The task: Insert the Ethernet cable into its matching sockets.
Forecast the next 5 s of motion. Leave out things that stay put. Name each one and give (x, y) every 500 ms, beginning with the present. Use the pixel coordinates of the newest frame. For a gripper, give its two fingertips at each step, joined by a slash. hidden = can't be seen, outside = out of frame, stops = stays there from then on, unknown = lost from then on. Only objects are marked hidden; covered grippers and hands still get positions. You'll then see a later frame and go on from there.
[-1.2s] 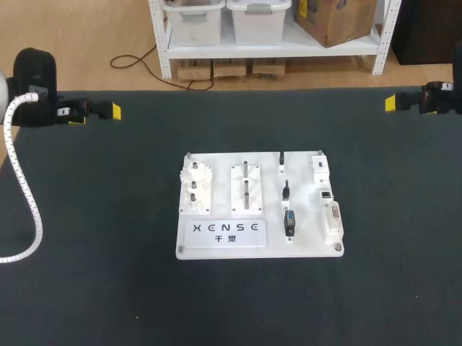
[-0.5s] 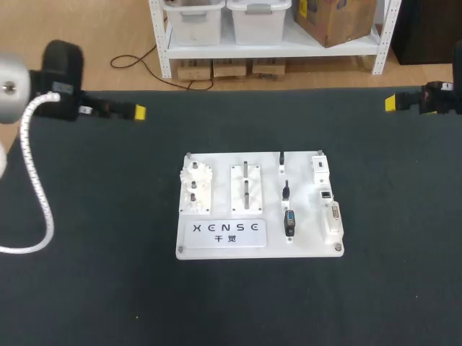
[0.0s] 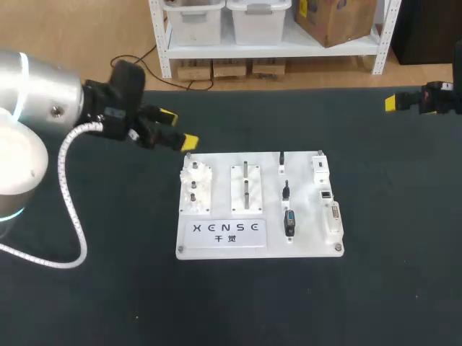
black Ethernet plug: (286, 191) (286, 191) (286, 191) (286, 191) (286, 191) (286, 191) (286, 191) (286, 191) (286, 191) (287, 190) (298, 180)
robot's left gripper: (174, 121)/(193, 142) (208, 140)/(208, 175) (221, 155)/(216, 192) (224, 165)/(220, 201) stops
robot's right gripper: (388, 107)/(420, 110) (388, 107)/(420, 110) (388, 107)/(420, 110) (388, 107)/(420, 110) (369, 113)/(401, 114) (291, 141)/(329, 142) (269, 177)/(311, 175) (269, 194)/(312, 189) (273, 195)/(299, 191) (283, 194)/(290, 193) (289, 182)/(295, 182)

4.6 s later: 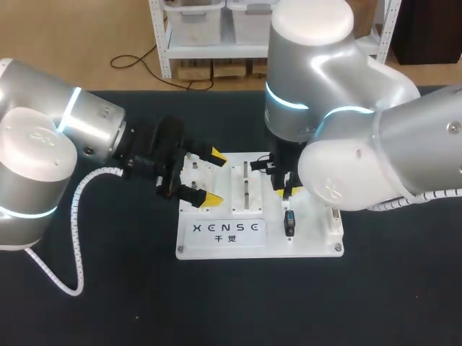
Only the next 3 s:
black Ethernet plug: (287, 190) (301, 178) (316, 177) (327, 182) (330, 183) stops
robot's right gripper: (284, 194)/(290, 193) (293, 179)/(300, 178) (315, 182)/(322, 181) (324, 187)/(331, 186) stops

